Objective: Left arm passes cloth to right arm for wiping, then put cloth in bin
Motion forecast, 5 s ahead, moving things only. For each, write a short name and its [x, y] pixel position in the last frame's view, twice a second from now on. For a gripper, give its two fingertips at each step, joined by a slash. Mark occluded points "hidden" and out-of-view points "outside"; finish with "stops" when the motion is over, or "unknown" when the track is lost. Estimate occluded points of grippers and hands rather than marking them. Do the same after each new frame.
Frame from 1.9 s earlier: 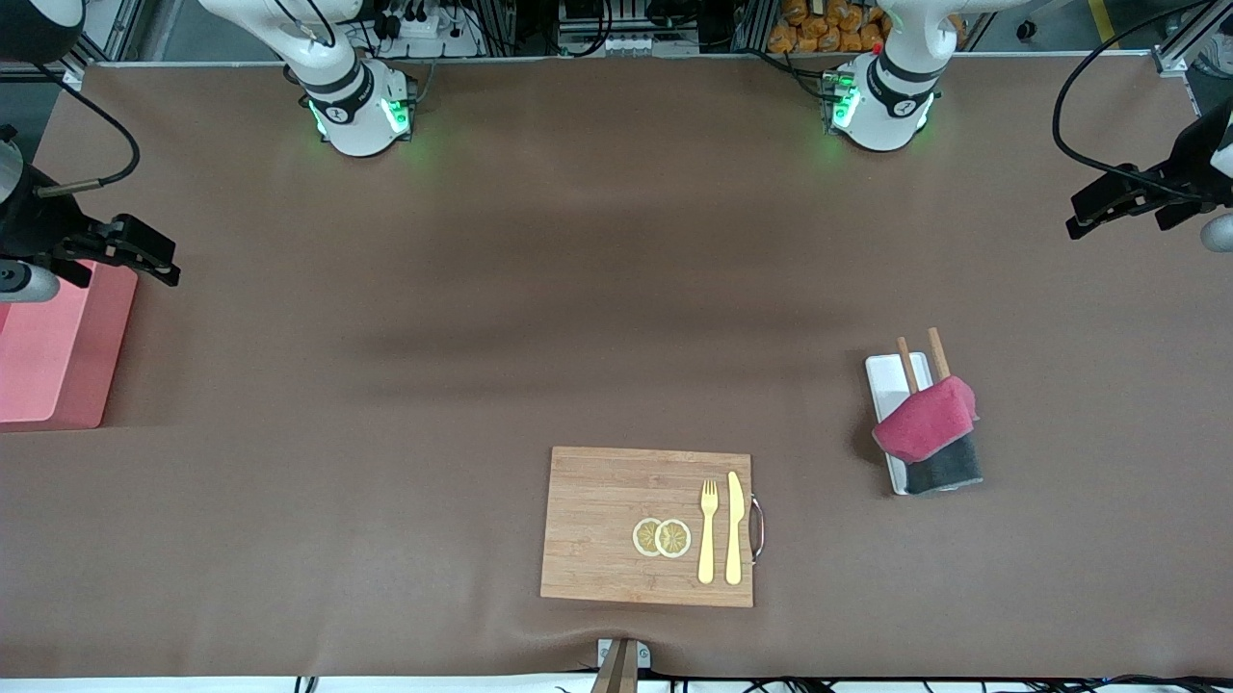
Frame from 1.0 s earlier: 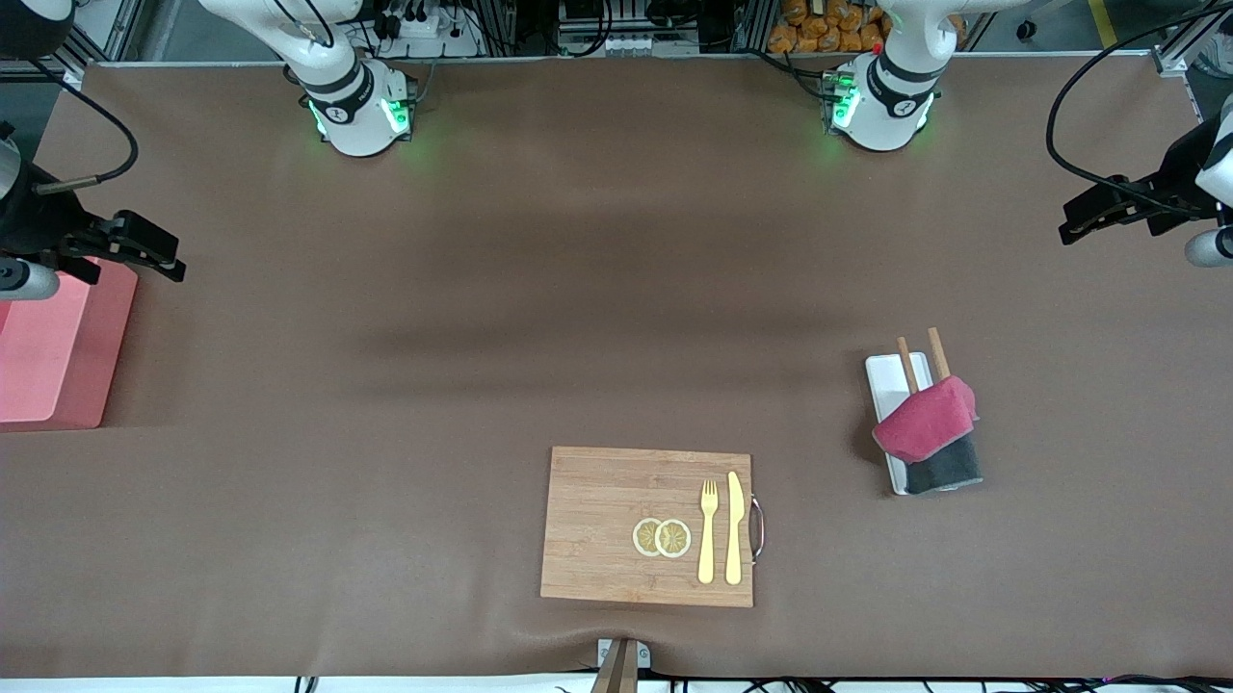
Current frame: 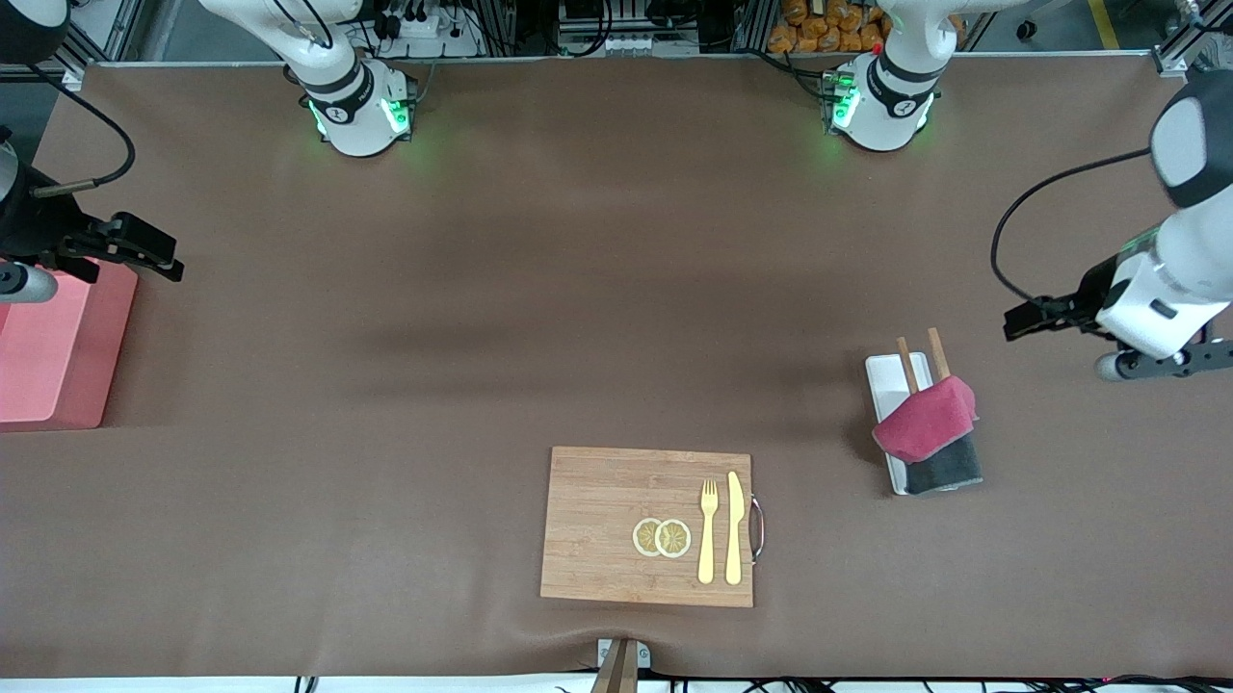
pink and grey cloth: [931, 433] [931, 433] [931, 435] [931, 435] [931, 435] [931, 435] [926, 434] [845, 398] [764, 361] [683, 340] [603, 325]
robot's left gripper: [1012, 333]/[1080, 324] [968, 377]/[1026, 370] [937, 384]/[975, 381] [936, 385]/[967, 382] [939, 384]/[960, 383] [945, 385]/[955, 384] [953, 389]/[955, 388] [927, 374]/[929, 374] [790, 333]/[792, 333] [593, 268]/[594, 267] [484, 251]/[486, 250]
robot's right gripper: [99, 275]/[177, 274] [100, 275]/[178, 274] [100, 275]/[177, 274] [100, 274]/[178, 273] [101, 274]/[178, 273] [101, 274]/[178, 273] [101, 274]/[178, 273] [103, 271]/[180, 270] [186, 212]/[244, 233] [331, 178]/[373, 225] [451, 211]/[490, 259]

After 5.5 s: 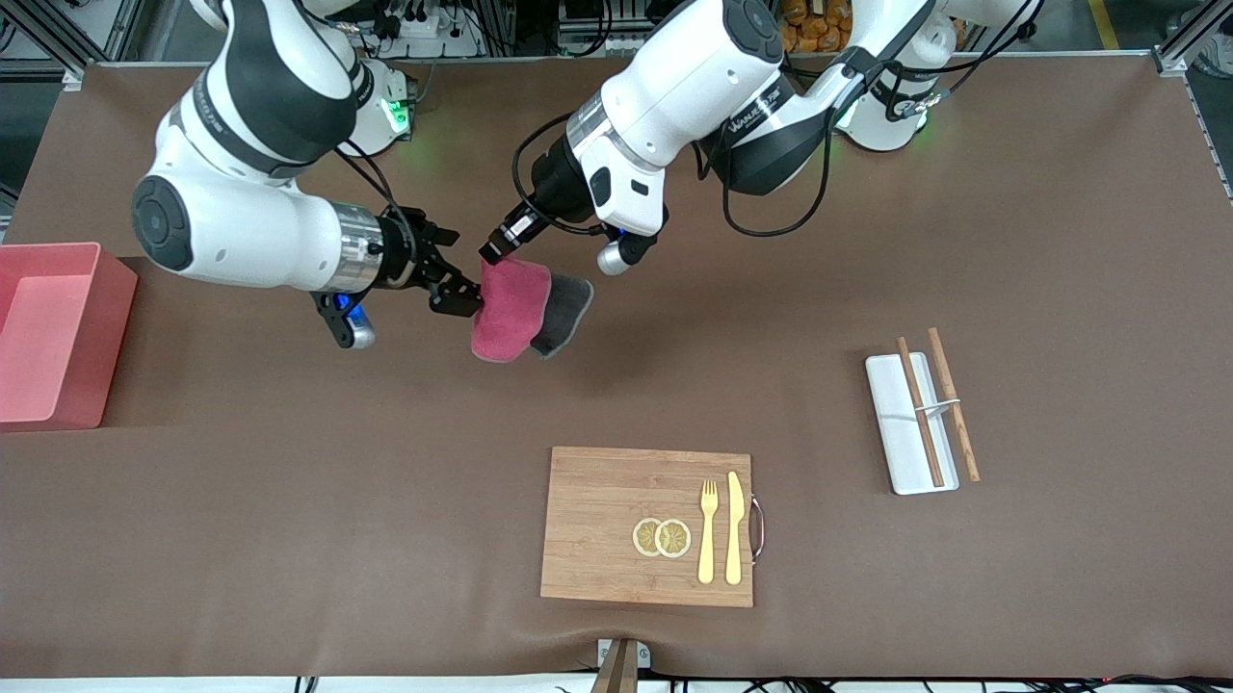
pink and grey cloth: [526, 310] [518, 301] [518, 300] [511, 299] [494, 302] [481, 333] [446, 381] [296, 398] [172, 393] [281, 400] [285, 386]
robot's left gripper: [485, 255]/[487, 254] [485, 255]/[486, 253] [485, 255]/[486, 253] [485, 256]/[486, 254] [487, 270]/[510, 248] [665, 304]/[709, 261] [906, 317]/[965, 284] [960, 309]/[1032, 287] [1065, 262]/[1148, 249] [1063, 255]/[1145, 244] [1063, 250]/[1146, 239]
robot's right gripper: [456, 240]/[490, 290] [414, 261]/[439, 317] [486, 249]/[514, 301] [498, 279]/[510, 302] [493, 295]/[495, 298] [488, 328]/[490, 330] [446, 382]/[448, 383] [282, 393]/[284, 394] [160, 389]/[163, 389] [274, 398]/[276, 398] [416, 385]/[418, 385]

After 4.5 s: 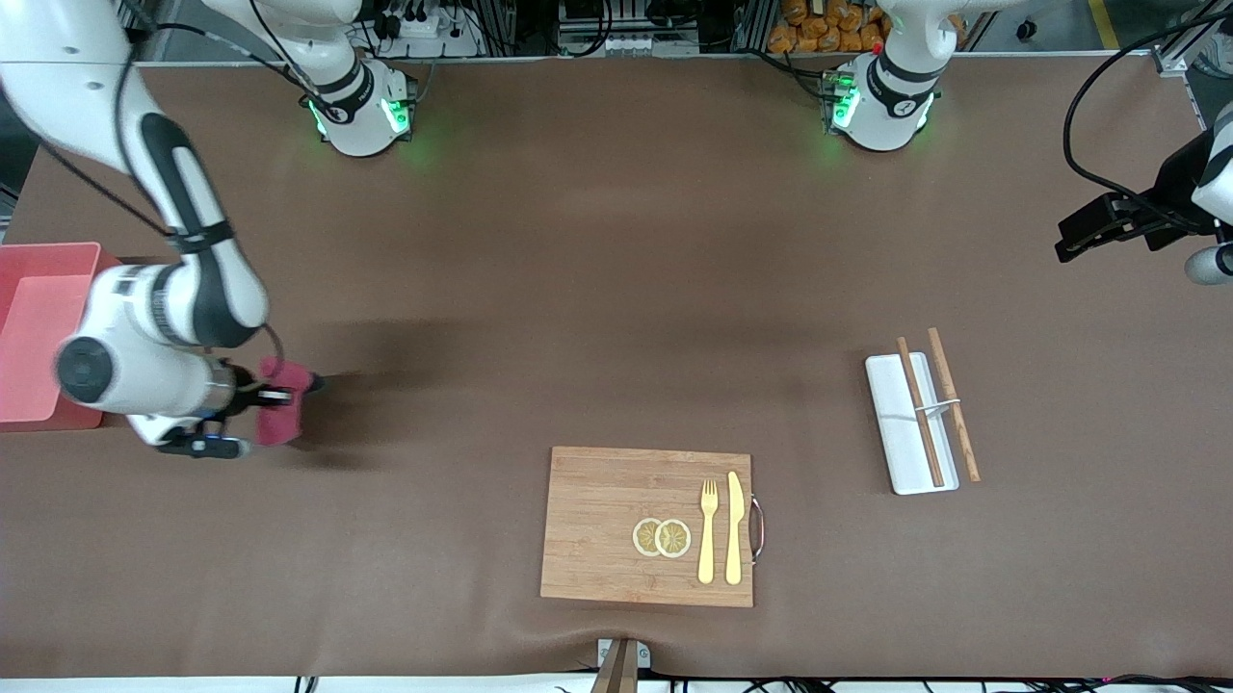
pink and grey cloth: [285, 400] [285, 386] [285, 371] [138, 356] [28, 339] [5, 342] [19, 364] [23, 372] stops
robot's right gripper: [281, 398]/[283, 398] [417, 385]/[419, 385] [327, 370]/[329, 371] [128, 359]/[131, 358] outside outside outside outside outside/[25, 323] [90, 313]/[162, 314] [119, 281]/[190, 286]

